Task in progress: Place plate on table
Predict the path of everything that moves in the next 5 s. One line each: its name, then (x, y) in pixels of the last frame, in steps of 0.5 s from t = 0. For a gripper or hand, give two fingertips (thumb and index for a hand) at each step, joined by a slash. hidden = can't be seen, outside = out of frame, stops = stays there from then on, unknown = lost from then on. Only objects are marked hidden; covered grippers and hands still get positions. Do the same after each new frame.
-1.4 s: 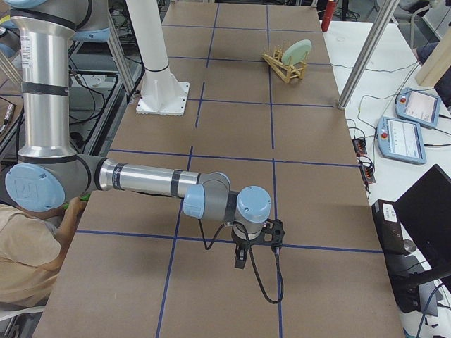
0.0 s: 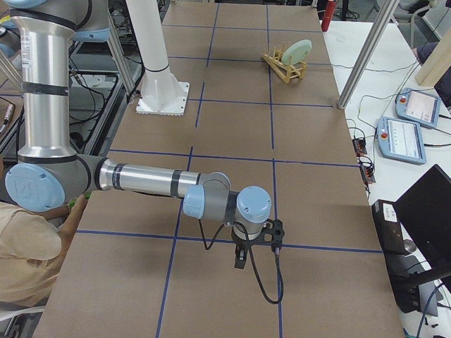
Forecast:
pale green plate: (297, 53) (297, 53) (297, 53) (297, 53) (297, 53) (297, 52) (295, 40) (291, 32) (271, 45) (251, 57) (234, 70)
right gripper: outside outside outside (290, 37)/(300, 31) (293, 40)/(301, 36) (295, 42)/(302, 40) (296, 28)/(301, 26) (294, 20)/(297, 18) (276, 38)/(278, 36) (257, 57)/(260, 54) (242, 73)/(244, 71)
human hand: (78, 199)/(85, 195) (74, 201)/(82, 196) (71, 202)/(79, 198) (68, 203)/(77, 199) (68, 202)/(77, 200) (68, 202)/(78, 200) (70, 200)/(80, 197) (71, 200)/(81, 196) (69, 202)/(78, 199) (66, 205)/(75, 203) (64, 207)/(72, 207)

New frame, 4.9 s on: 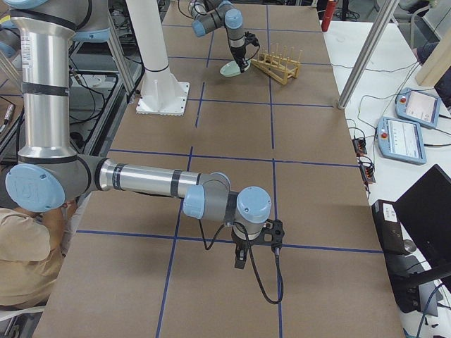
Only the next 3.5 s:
pale green plate: (235, 68) (231, 79) stops
right gripper: (242, 72)/(245, 69) (240, 81)/(242, 78) outside outside outside outside outside outside
human hand: (64, 207)/(73, 206) (63, 207)/(71, 211) (58, 211)/(65, 216) (51, 215)/(59, 221) (48, 217)/(55, 222) (47, 216)/(55, 219) (47, 215)/(54, 216) (46, 218)/(55, 223)

